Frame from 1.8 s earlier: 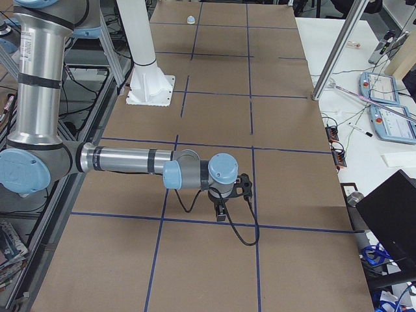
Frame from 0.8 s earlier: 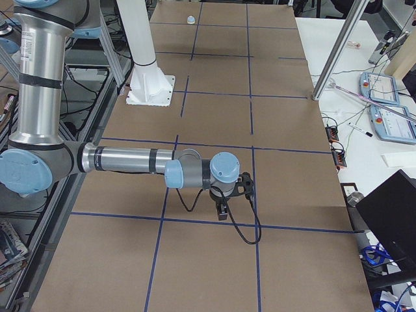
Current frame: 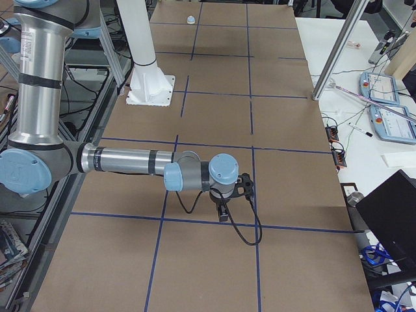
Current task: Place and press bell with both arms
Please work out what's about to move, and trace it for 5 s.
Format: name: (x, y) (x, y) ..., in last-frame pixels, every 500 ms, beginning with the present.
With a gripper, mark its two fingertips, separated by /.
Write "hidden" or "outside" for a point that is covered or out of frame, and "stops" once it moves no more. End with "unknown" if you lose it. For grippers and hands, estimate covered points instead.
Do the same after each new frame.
small blue and white bell: (191, 20) (191, 20) (191, 20) (191, 20) (191, 20) (191, 20) (191, 20) (192, 21) (200, 28) (214, 39) (224, 55)
robot's left gripper: outside outside/(206, 5) (199, 8)/(198, 13) (194, 13)/(192, 18) (190, 15)/(188, 20) (188, 16)/(186, 21) (188, 17)/(185, 22) (188, 19)/(186, 22) (193, 24)/(191, 26) (207, 36)/(206, 38) (219, 53)/(219, 56)

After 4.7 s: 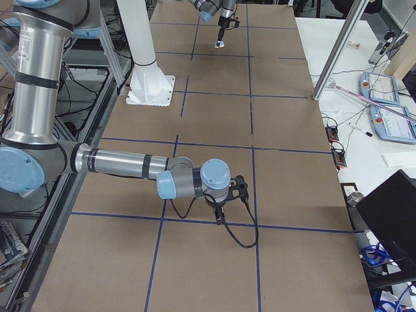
small blue and white bell: (220, 44) (227, 63) (234, 82) (237, 92) (237, 93) stops
robot's left gripper: (214, 43)/(213, 45) (223, 63)/(223, 66) (234, 84)/(235, 90) (232, 90)/(234, 96) (232, 90)/(234, 96) (232, 88)/(235, 96) (239, 79)/(242, 86) (239, 57)/(243, 62) (237, 31)/(240, 34) (235, 15)/(235, 19) (232, 9)/(231, 14)
robot's right gripper: (214, 196)/(219, 218) (215, 199)/(220, 220) (218, 199)/(223, 221) (218, 199)/(223, 221) (218, 199)/(223, 221) (219, 198)/(224, 220) (225, 189)/(231, 210) (246, 143)/(249, 162) (252, 98)/(250, 114) (246, 80)/(242, 91) (242, 83)/(240, 87)

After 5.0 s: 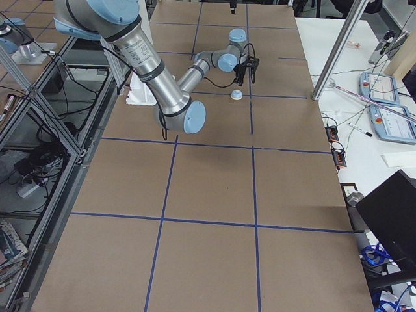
robot's left gripper: (232, 9)/(231, 14) (231, 7)/(229, 13) (230, 6)/(228, 12) (230, 5)/(228, 12) (230, 5)/(228, 12) (230, 5)/(228, 12) (229, 5)/(227, 12) (227, 3)/(224, 9) outside/(220, 2) outside outside
robot's right gripper: (242, 83)/(240, 87) (237, 87)/(237, 87) (236, 91)/(236, 91) (235, 92)/(235, 92) (237, 86)/(237, 86) (237, 88)/(237, 88) (239, 112)/(239, 112) (239, 152)/(239, 153) (225, 186)/(227, 200) (216, 191)/(218, 214) (215, 191)/(217, 213)

